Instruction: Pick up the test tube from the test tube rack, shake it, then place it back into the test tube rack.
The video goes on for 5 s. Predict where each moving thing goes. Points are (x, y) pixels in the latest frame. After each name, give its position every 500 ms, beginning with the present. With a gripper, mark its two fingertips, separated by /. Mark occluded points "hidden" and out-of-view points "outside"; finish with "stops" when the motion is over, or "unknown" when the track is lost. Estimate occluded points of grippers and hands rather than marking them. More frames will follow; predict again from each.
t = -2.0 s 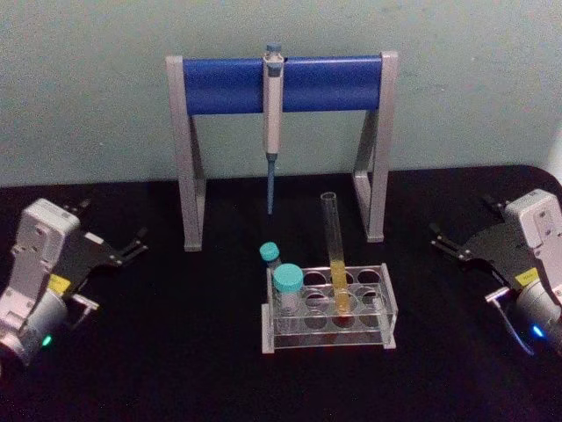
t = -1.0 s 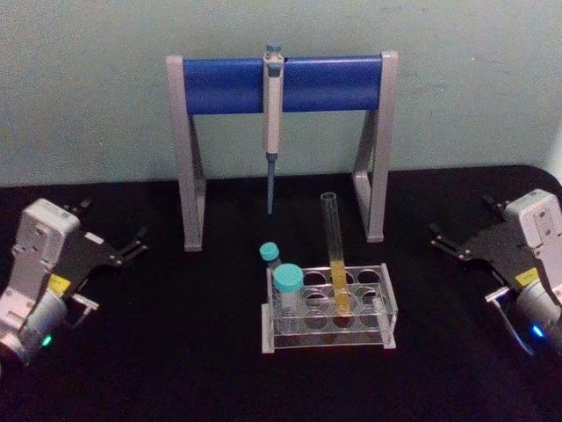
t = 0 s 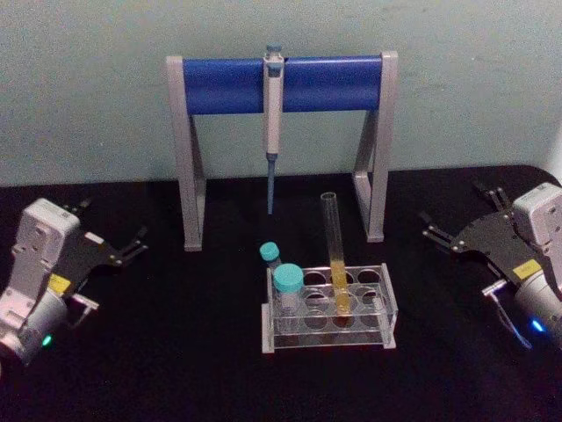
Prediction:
robot's right gripper: (425, 214)/(476, 184) (388, 212)/(435, 176) (350, 225)/(392, 186) (325, 233)/(364, 197) (315, 235)/(353, 204) (312, 234)/(350, 205) (311, 239)/(349, 208) (311, 239)/(349, 207) (313, 237)/(347, 208) (322, 229)/(338, 215) (326, 226)/(336, 219)

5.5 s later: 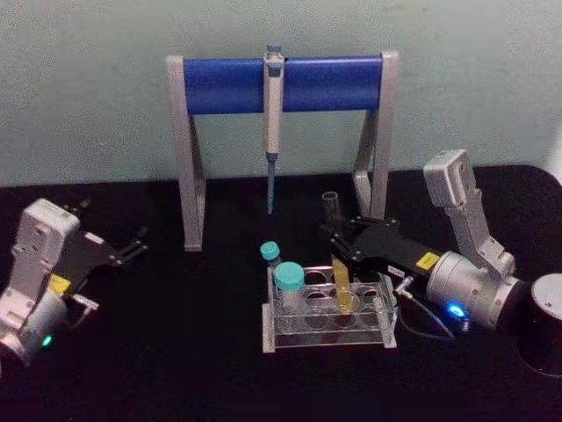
glass test tube with yellow liquid: (338, 257) (340, 242) (348, 205) (360, 197) (356, 196) (353, 223) (388, 217) (384, 192) (345, 194) (358, 222) (387, 202)
robot's right gripper: (327, 226)/(336, 219) (331, 215)/(340, 207) (343, 177)/(353, 169) (355, 171)/(366, 163) (347, 171)/(358, 162) (340, 196)/(348, 187) (386, 195)/(396, 185) (379, 162)/(390, 154) (341, 169)/(350, 160) (352, 195)/(360, 184) (379, 172)/(389, 163)

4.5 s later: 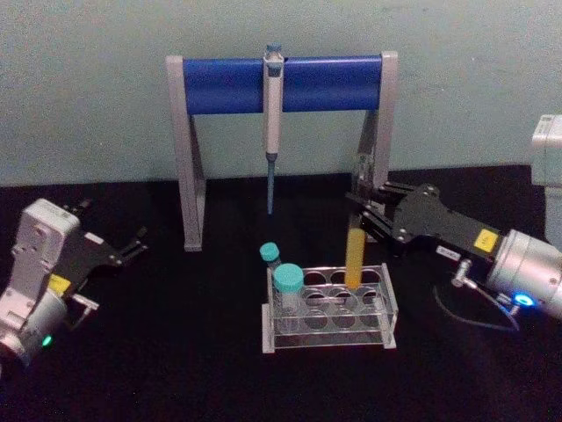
glass test tube with yellow liquid: (358, 222) (387, 202) (375, 185) (348, 200) (373, 208) (378, 195) (356, 198) (352, 220) (346, 228) (343, 234) (341, 242)
robot's right gripper: (352, 195)/(360, 184) (379, 172)/(389, 163) (368, 157)/(379, 149) (342, 172)/(351, 163) (367, 196)/(375, 185) (372, 163)/(383, 154) (351, 183)/(360, 174) (343, 193)/(352, 184) (338, 202)/(347, 193) (336, 209)/(344, 200) (332, 216)/(340, 207)

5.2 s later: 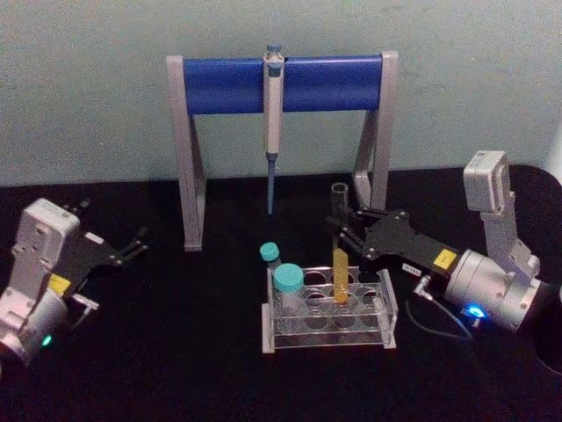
glass test tube with yellow liquid: (340, 244) (338, 249) (336, 254) (337, 257) stops
robot's right gripper: (331, 218)/(340, 209) (328, 222)/(336, 213) (326, 227)/(334, 218) (326, 230)/(334, 221) (327, 231)/(335, 222) (333, 202)/(376, 168) (375, 167)/(427, 142) (397, 194)/(449, 176) (391, 222)/(441, 203) stops

